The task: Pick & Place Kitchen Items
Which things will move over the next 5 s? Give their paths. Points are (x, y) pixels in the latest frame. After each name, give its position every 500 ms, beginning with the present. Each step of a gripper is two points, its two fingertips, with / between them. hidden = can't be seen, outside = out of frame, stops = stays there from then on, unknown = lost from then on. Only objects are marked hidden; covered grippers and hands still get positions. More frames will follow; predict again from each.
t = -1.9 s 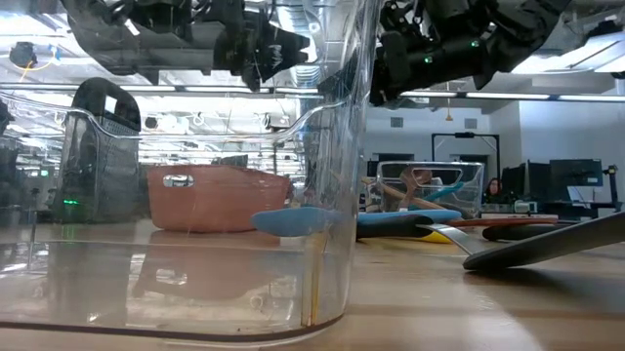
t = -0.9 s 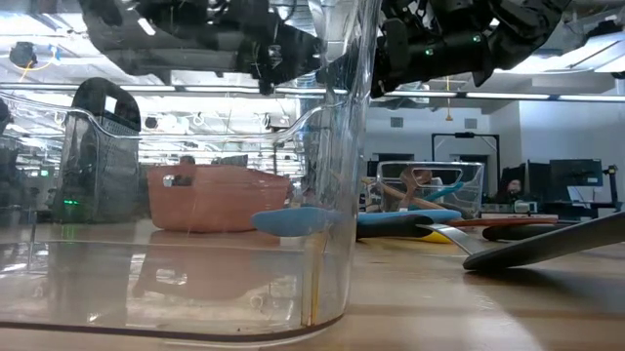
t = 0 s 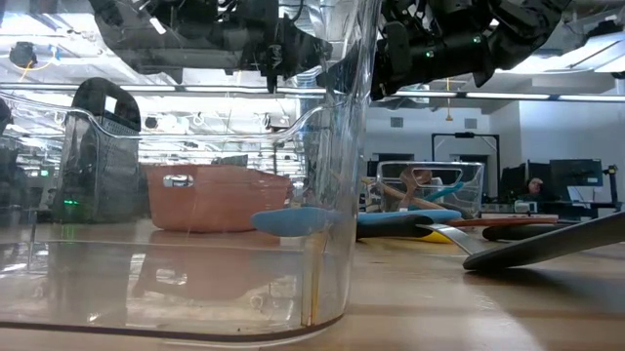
teal-handled spatula: (325, 84) (325, 84) (323, 83) (320, 83) (278, 79) (240, 97) (234, 145) (230, 177) hidden hidden hidden
robot's left gripper: (339, 46)/(340, 44) (339, 46)/(339, 46) (340, 48)/(340, 48) (335, 62)/(335, 62) (298, 59)/(299, 59) (248, 89)/(248, 89) (238, 145)/(238, 145) (232, 180)/(232, 180) (232, 180)/(239, 178) (247, 136)/(253, 132) (260, 73)/(262, 67)
robot's right gripper: (321, 79)/(321, 80) (321, 79)/(321, 80) (321, 78)/(321, 81) (337, 109)/(339, 111) (361, 108)/(360, 113) (358, 112)/(359, 115) stops

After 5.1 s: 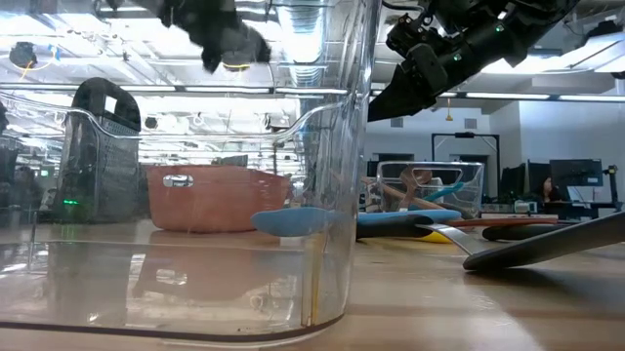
robot's left gripper: (269, 53)/(270, 47) outside (258, 45)/(258, 44) (225, 57)/(225, 57) (216, 39)/(216, 39) (217, 36)/(217, 36) stops
robot's right gripper: (360, 115)/(360, 118) (360, 115)/(360, 118) (357, 111)/(358, 113) (349, 91)/(350, 96) (355, 84)/(353, 88) (366, 90)/(363, 95) (362, 145)/(358, 147) (382, 168)/(377, 170) (384, 170)/(372, 173) (395, 204)/(384, 203) (381, 208)/(373, 207)

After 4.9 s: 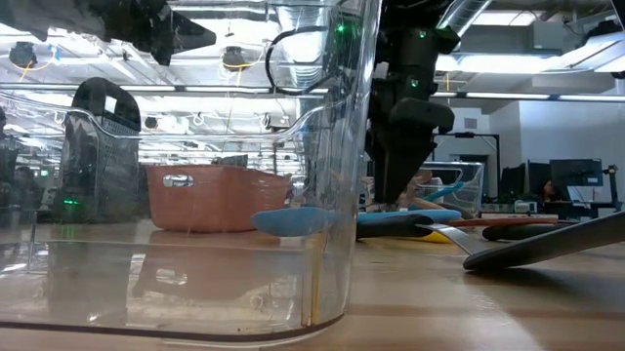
blue silicone spoon: (352, 219) (354, 218) (357, 217) (360, 208) (356, 165) (361, 79) (375, 56) (385, 90) (385, 94) (394, 119) (399, 153)
orange-red utensil: (490, 222) (495, 222) (500, 222) stops
robot's right gripper: (386, 202)/(377, 201) (388, 245)/(377, 242) (378, 225)/(374, 225) (377, 215)/(375, 215) (372, 170)/(371, 171) (367, 75)/(366, 77) (387, 47)/(387, 47) (386, 97)/(386, 97) (381, 89)/(383, 90) (396, 122)/(398, 122) (392, 154)/(394, 154)

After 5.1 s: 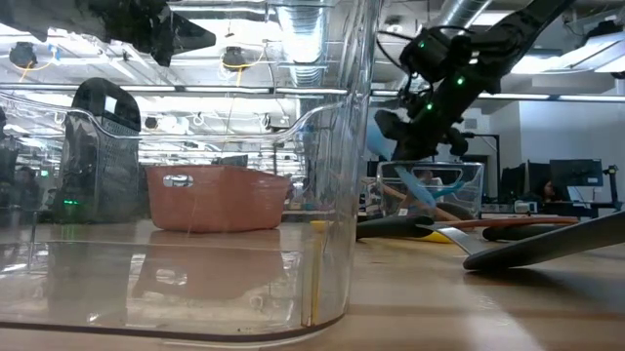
blue silicone spoon: (397, 164) (408, 187) (413, 190) stops
robot's right gripper: (392, 164)/(394, 164) (396, 174)/(402, 175) (399, 174)/(406, 174) (389, 138)/(394, 139) (385, 123)/(387, 125) (386, 116)/(388, 118) (378, 111)/(380, 114) (362, 93)/(366, 98) (368, 62)/(372, 71) outside (404, 49)/(405, 49)

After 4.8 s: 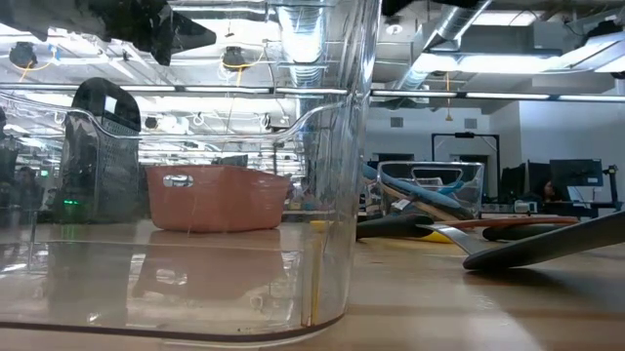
robot's right gripper: (385, 17)/(385, 17) (424, 88)/(424, 88) (425, 87)/(425, 87) (449, 159)/(449, 159) (440, 171)/(443, 173) (431, 167)/(449, 177) (437, 240)/(452, 243) (436, 251)/(447, 250) (435, 248)/(449, 246) (434, 248)/(445, 245) (438, 231)/(444, 232)

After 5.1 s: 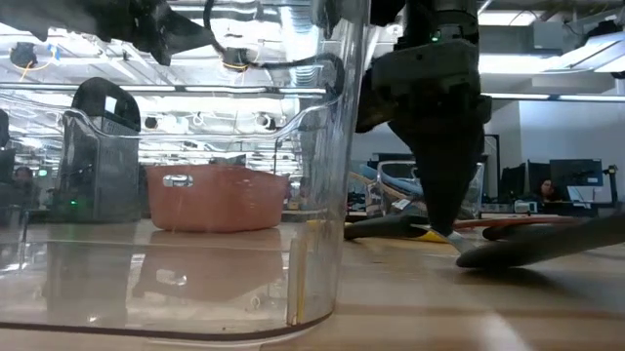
black spatula with metal neck: (493, 240) (493, 240) (492, 240) (492, 240) (492, 240) (492, 240) (492, 240) (497, 240) (498, 238) (496, 236) (464, 200)
large clear plastic bin: (164, 180) (155, 180) (146, 180) (139, 179) stops
robot's right gripper: (438, 227)/(444, 228) (448, 210)/(451, 213) (367, 139)/(367, 140) (331, 123)/(331, 123) (445, 202)/(445, 202) (440, 214)/(443, 214) (417, 210)/(434, 215) (422, 250)/(439, 251) (430, 250)/(436, 250) (424, 245)/(429, 245) (362, 205)/(369, 206)

